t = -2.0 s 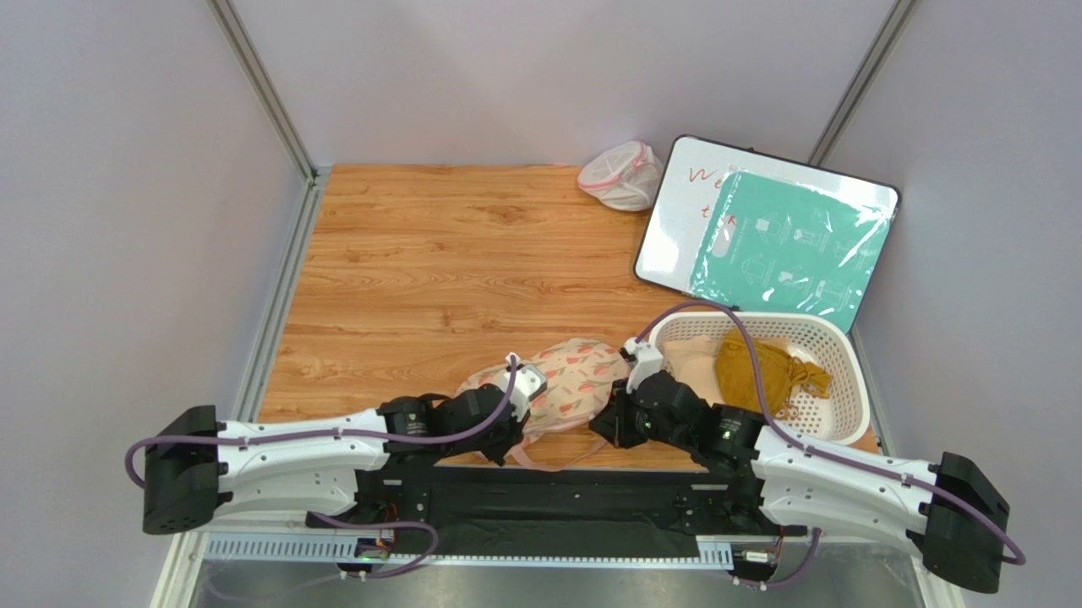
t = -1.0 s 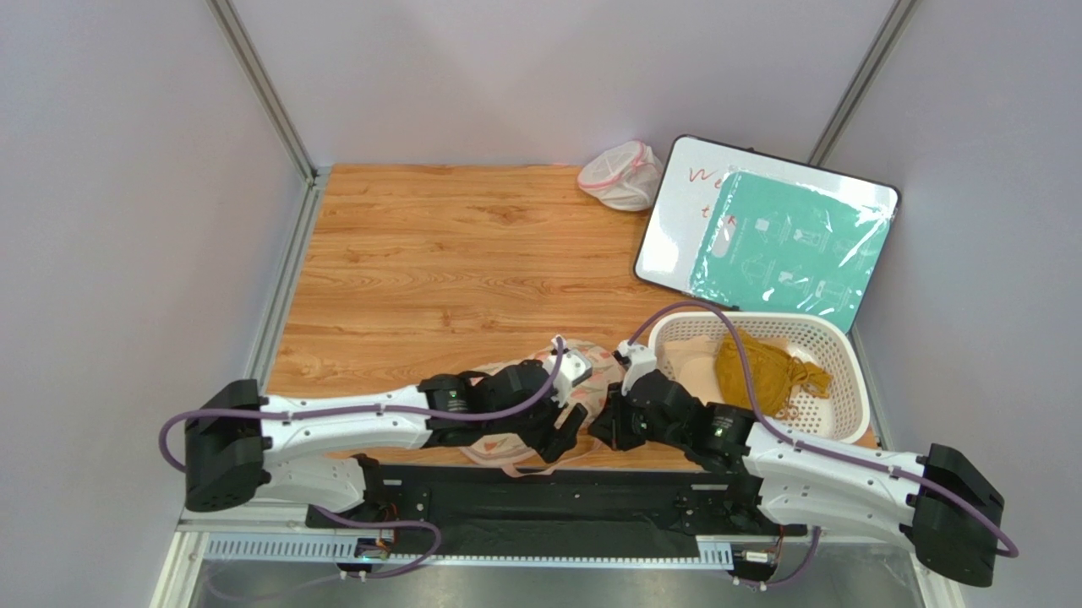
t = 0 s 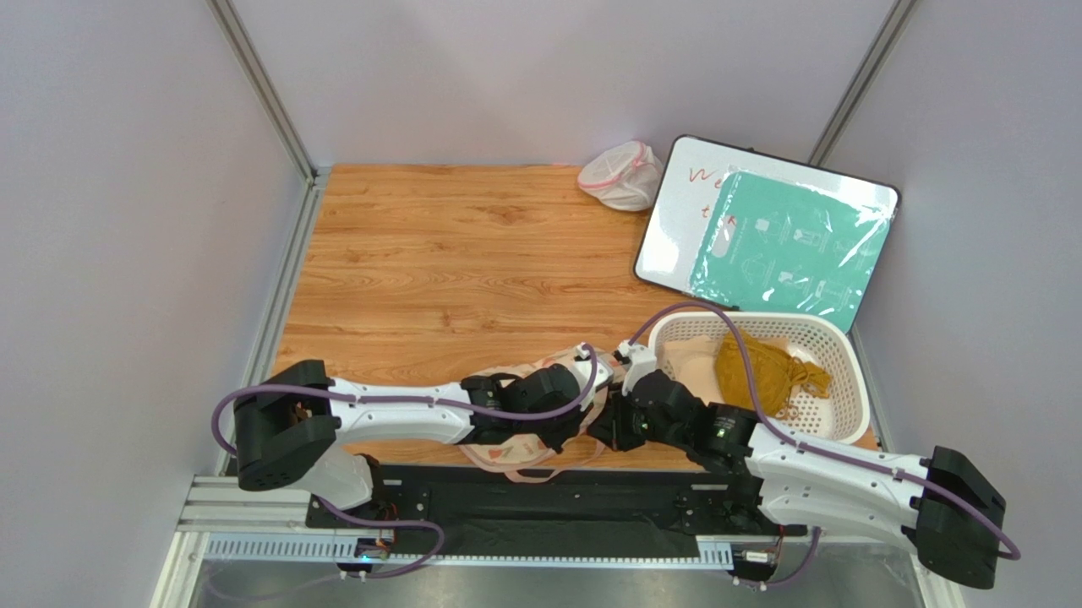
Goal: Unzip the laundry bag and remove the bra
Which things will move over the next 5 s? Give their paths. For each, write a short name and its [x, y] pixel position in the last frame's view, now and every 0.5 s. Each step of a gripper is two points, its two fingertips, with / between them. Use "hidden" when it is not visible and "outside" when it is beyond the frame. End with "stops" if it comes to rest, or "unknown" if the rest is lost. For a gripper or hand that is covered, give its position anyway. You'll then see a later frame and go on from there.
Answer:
pink patterned mesh laundry bag: [534, 405] [531, 402] [513, 400] [506, 400] [507, 404] [509, 405] [510, 407] [507, 403] [504, 393] [510, 384] [512, 383]
robot's left gripper: [577, 431]/[577, 431] [567, 431]/[567, 431] [538, 433]/[538, 433] [507, 422]/[528, 444] [546, 405]/[572, 436] [567, 421]/[590, 449] [579, 436]/[579, 436] [572, 437]/[572, 437] [552, 440]/[552, 440] [539, 435]/[540, 437] [556, 413]/[580, 444]

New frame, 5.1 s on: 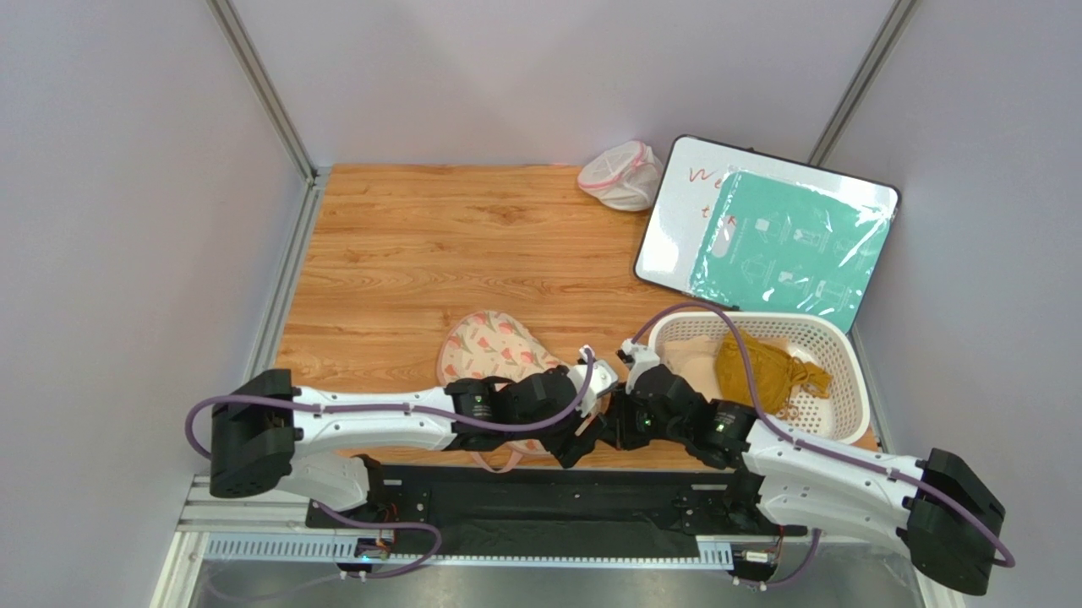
pink patterned mesh laundry bag: [512, 383] [514, 385] [512, 385] [524, 374] [534, 372] [533, 372] [531, 373] [532, 372] [545, 368] [543, 367] [528, 370]
robot's left gripper: [570, 414]/[593, 447] [575, 430]/[586, 444] [577, 438]/[577, 438] [557, 442]/[557, 442] [528, 429]/[547, 455] [560, 424]/[580, 453] [571, 438]/[572, 440] [560, 437]/[560, 437] [540, 434]/[540, 434] [529, 434]/[529, 434] [502, 419]/[533, 451]
robot's right gripper: [594, 433]/[594, 433] [593, 433]/[593, 433] [594, 434]/[594, 434] [594, 434]/[594, 434] [594, 436]/[594, 436] [590, 438]/[590, 438] [586, 439]/[586, 439] [584, 437]/[584, 437] [581, 435]/[581, 435] [572, 431]/[572, 431] [573, 429]/[592, 425]

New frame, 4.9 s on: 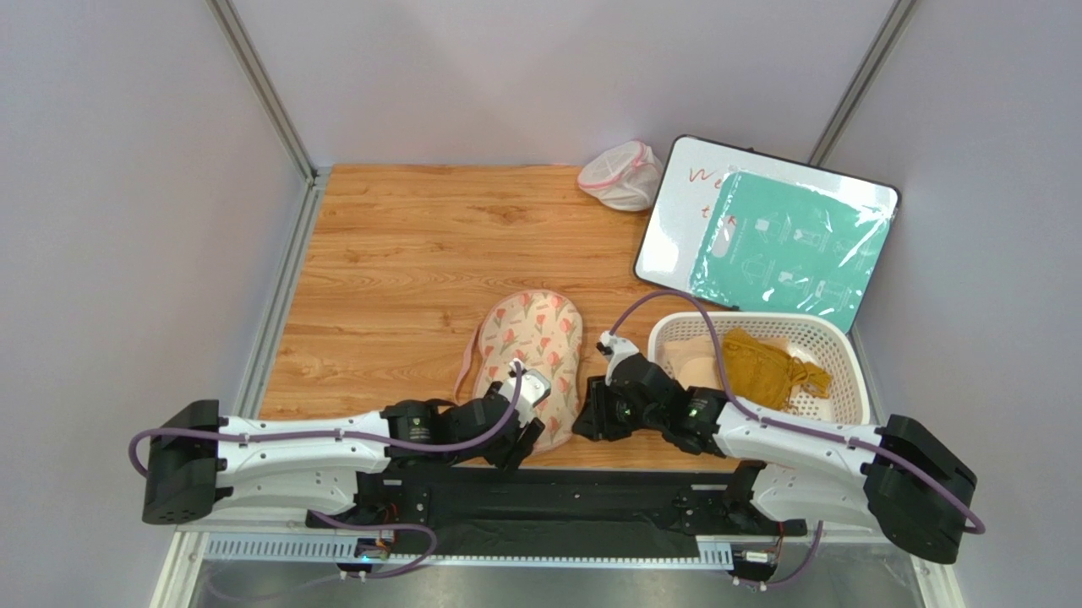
robot's left gripper: [509, 424]/[532, 448] [488, 390]/[526, 415] [440, 375]/[481, 381] [424, 383]/[465, 383] [421, 383]/[462, 383] [421, 386]/[461, 385] [427, 388]/[465, 388] [453, 388]/[484, 388] [473, 390]/[491, 390] [482, 400]/[491, 400] [487, 390]/[487, 390]
robot's right gripper: [573, 428]/[583, 426] [574, 428]/[606, 421] [560, 422]/[591, 411] [478, 439]/[500, 422] [481, 441]/[498, 427] [492, 435]/[492, 435] [501, 418]/[501, 418] [552, 398]/[552, 398] [564, 394]/[564, 394] [565, 394]/[565, 394] [579, 389]/[579, 389]

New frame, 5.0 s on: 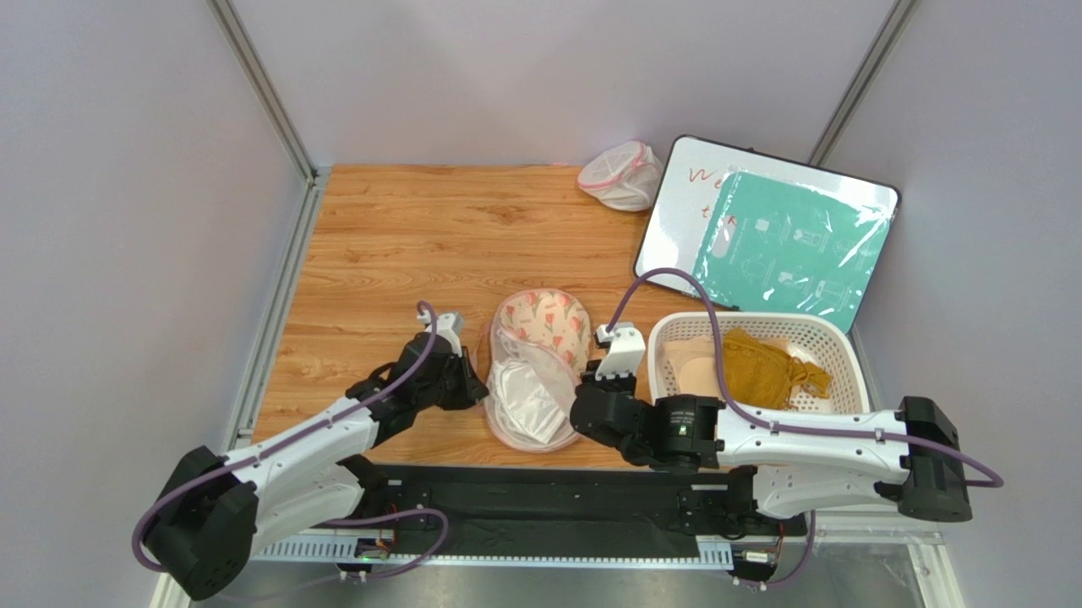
white bra: [531, 378] [502, 372] [489, 367] [487, 367] [487, 367] [485, 368] [485, 368] [485, 368] [487, 370] [484, 361] [517, 320]
robot's left gripper: [486, 389]/[486, 389] [452, 384]/[452, 384] [438, 388]/[438, 388] [436, 394]/[436, 394] [415, 373]/[458, 368] [397, 344]/[446, 345] [380, 340]/[429, 342] stops
robot's right gripper: [580, 389]/[580, 389] [601, 393]/[601, 393] [617, 401]/[617, 401] [600, 408]/[641, 412] [559, 416]/[601, 408] [507, 412]/[545, 398] [493, 413]/[529, 401] [489, 414]/[524, 405] [499, 409]/[514, 405] [500, 386]/[500, 386] [536, 323]/[536, 323]

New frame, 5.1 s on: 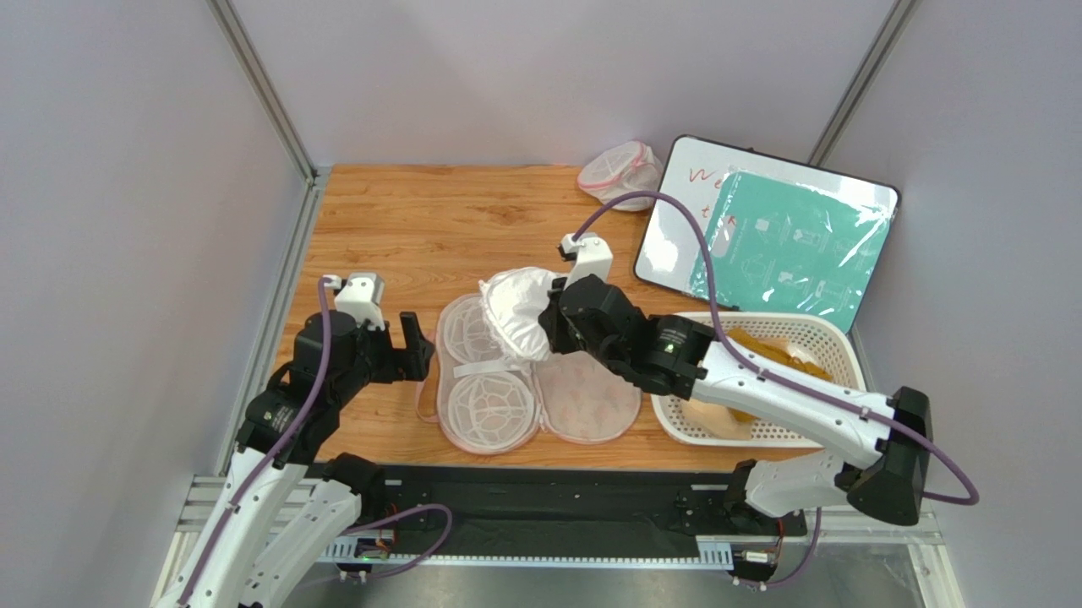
pink patterned mesh laundry bag: [538, 370] [538, 370] [538, 370] [538, 370] [538, 370] [538, 370] [538, 370] [538, 370] [538, 370] [538, 370] [516, 370]
white bra: [522, 312] [623, 281] [695, 302] [752, 331] [747, 375] stops
robot's right gripper: [545, 317]/[545, 317] [649, 281]/[649, 281] [772, 278]/[772, 278] [783, 333]/[783, 333] [760, 342]/[813, 368] [743, 333]/[797, 353] [648, 352]/[690, 356] [584, 381]/[625, 377] [588, 383]/[628, 382] [578, 392]/[616, 390] [547, 400]/[585, 394]

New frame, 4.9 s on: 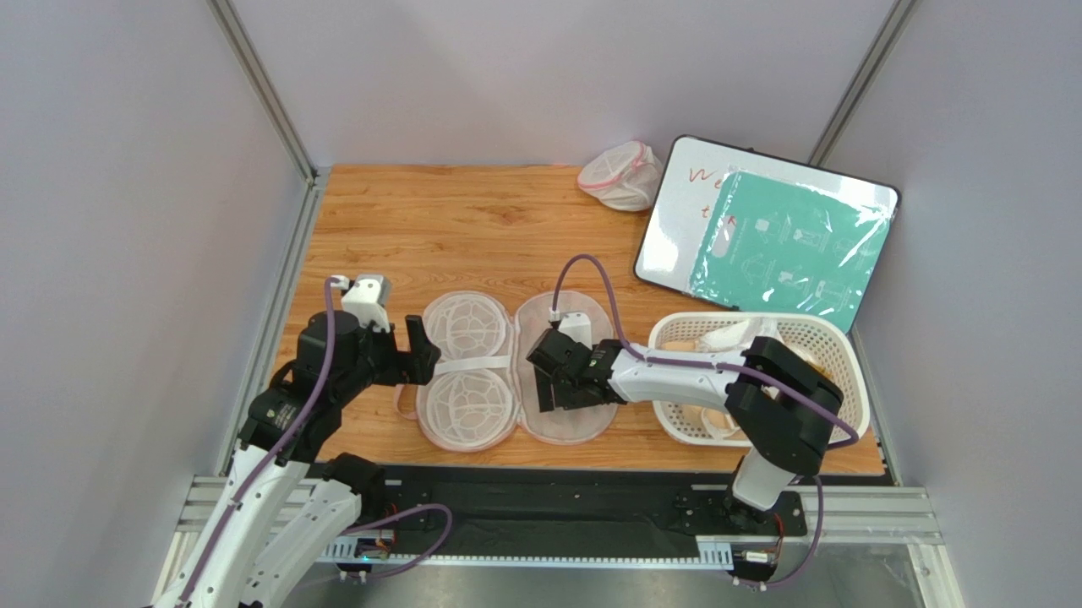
pink patterned mesh laundry bag: [516, 370] [516, 370] [516, 370] [518, 369] [535, 363] [568, 346] [587, 332] stops
robot's right gripper: [548, 400]/[585, 394] [576, 360]/[615, 358] [597, 351]/[625, 349] [596, 361]/[614, 359] [613, 356]/[613, 356] [651, 315]/[651, 315] [640, 289]/[640, 289] [602, 299]/[603, 299] [553, 295]/[585, 293] [545, 304]/[590, 298] [604, 331]/[651, 327]

